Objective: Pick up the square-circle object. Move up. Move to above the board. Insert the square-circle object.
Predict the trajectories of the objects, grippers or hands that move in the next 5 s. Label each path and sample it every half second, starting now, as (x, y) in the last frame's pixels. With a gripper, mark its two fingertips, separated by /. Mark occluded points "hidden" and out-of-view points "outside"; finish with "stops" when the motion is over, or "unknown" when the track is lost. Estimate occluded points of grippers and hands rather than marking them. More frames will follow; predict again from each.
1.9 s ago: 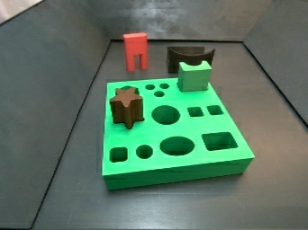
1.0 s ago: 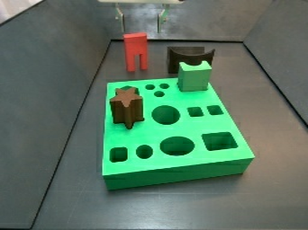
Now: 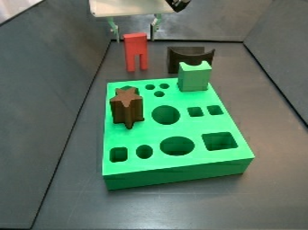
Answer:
red two-legged square-circle peg: (136, 51) (136, 51) (137, 50) (139, 49) (139, 49) (140, 35) (148, 12) (157, 0) hidden hidden hidden
gripper: (152, 40)/(122, 43) (151, 45)/(123, 48) (144, 46)/(131, 48) (146, 46)/(134, 47) (146, 45)/(133, 47) (146, 29)/(132, 31) (156, 8)/(142, 9) outside outside outside outside

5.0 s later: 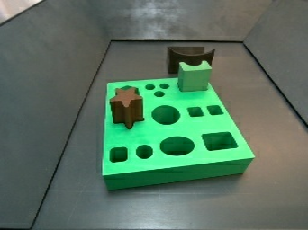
red two-legged square-circle peg: hidden hidden hidden hidden hidden (143, 34) (137, 85) (119, 115) (116, 130) (123, 132) (124, 128)
gripper: outside outside outside outside outside (162, 29)/(130, 30) (156, 80)/(123, 84) (134, 112)/(104, 118) (133, 125)/(104, 130) (139, 124)/(111, 130) (141, 120)/(114, 125)

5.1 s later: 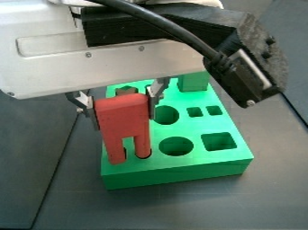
red two-legged square-circle peg: (124, 127) (115, 131) (106, 141) (105, 139) (103, 138) (102, 137) (102, 136) (102, 134) (102, 135) (108, 144) (113, 155)
green board with shaped holes: (171, 132) (166, 136) (161, 139) (160, 139) (160, 139) (159, 139) (159, 139) (159, 139) (159, 139) (160, 139) (162, 138)
brown star peg: (127, 108) (121, 109) (116, 113) (115, 114) (114, 114) (114, 114) (114, 114) (114, 114) (114, 114) hidden hidden
gripper: (140, 118)/(113, 123) (133, 121)/(105, 126) (126, 132)/(96, 138) (121, 130)/(91, 135) (122, 128)/(92, 134) (121, 129)/(91, 134) (114, 128)/(84, 133) (117, 125)/(87, 130) (120, 125)/(91, 129) (127, 135)/(99, 140) (131, 150)/(105, 153)

